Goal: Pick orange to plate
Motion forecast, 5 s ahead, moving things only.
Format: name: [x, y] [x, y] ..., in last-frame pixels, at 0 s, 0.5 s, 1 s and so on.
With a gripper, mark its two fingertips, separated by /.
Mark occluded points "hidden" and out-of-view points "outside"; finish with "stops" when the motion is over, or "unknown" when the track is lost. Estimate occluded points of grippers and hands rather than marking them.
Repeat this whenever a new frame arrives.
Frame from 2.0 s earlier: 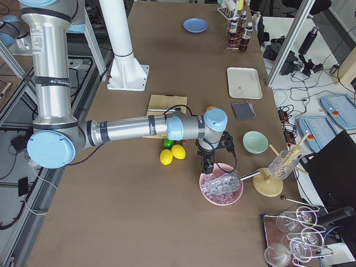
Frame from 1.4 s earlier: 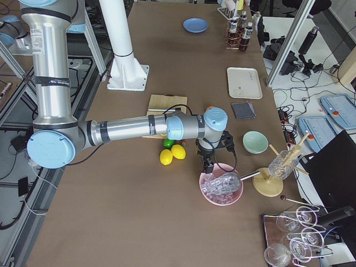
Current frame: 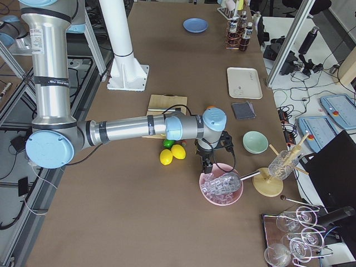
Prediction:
robot's left gripper: [196, 1]/[194, 6] [195, 3]/[194, 6] [196, 2]/[194, 6] [196, 1]/[194, 5] [196, 1]/[194, 5] [194, 2]/[193, 6] [197, 5]/[195, 9] [200, 10]/[199, 14] [200, 15]/[198, 20] [199, 18]/[197, 22] [198, 20]/[197, 22]
robot's right gripper: [198, 154]/[204, 171] [197, 154]/[203, 171] [197, 154]/[202, 171] [196, 154]/[202, 171] [196, 153]/[202, 170] [196, 152]/[202, 169] [195, 152]/[202, 168] [194, 151]/[200, 166] [193, 149]/[200, 164] stops

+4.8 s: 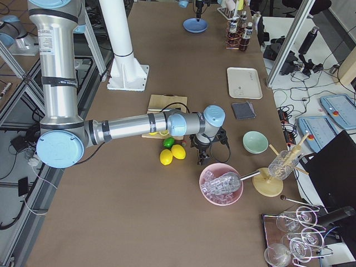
blue plate: [195, 25] [197, 27] [199, 28] [201, 29] [199, 46] [194, 61] [189, 73] [186, 76] stops
orange: hidden hidden hidden hidden [211, 112] [211, 112] [211, 112] [211, 112] [211, 112] [211, 112] [209, 104]
robot's left gripper: [199, 19]/[197, 23] [198, 21]/[197, 22] [200, 21]/[200, 22] [200, 24]/[200, 25] [195, 40]/[195, 40] [191, 57]/[191, 57] [184, 66]/[184, 66] [182, 68]/[182, 68] [180, 65]/[183, 69] stops
robot's right gripper: [192, 148]/[199, 163] [192, 147]/[199, 162] [196, 139]/[203, 154] [202, 115]/[209, 129] [203, 97]/[209, 109] [205, 94]/[211, 105] [207, 94]/[212, 105] [206, 96]/[211, 106] [209, 100]/[214, 111] [210, 106]/[214, 116] [209, 107]/[212, 116]

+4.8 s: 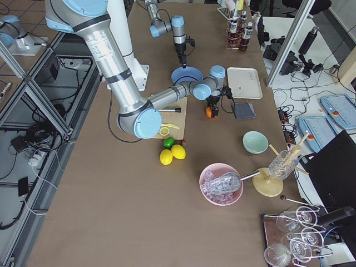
orange: [211, 112] [207, 94] [198, 80] [187, 75] stops
robot's left gripper: [180, 65]/[183, 69] [182, 63]/[185, 68] [192, 55]/[194, 59] [198, 46]/[200, 51] [199, 46]/[200, 50] [198, 45]/[200, 50] [201, 36]/[202, 41] [203, 15]/[202, 20] [195, 3]/[193, 7] [193, 1]/[191, 6] [192, 1]/[190, 5]
robot's right gripper: [208, 107]/[213, 117] [209, 97]/[212, 105] [194, 74]/[196, 82] [185, 72]/[185, 79] [186, 74]/[186, 81] [187, 72]/[187, 80] [199, 77]/[199, 87] [205, 113]/[209, 126] [195, 158]/[200, 175] [188, 174]/[192, 193] [187, 172]/[192, 191]

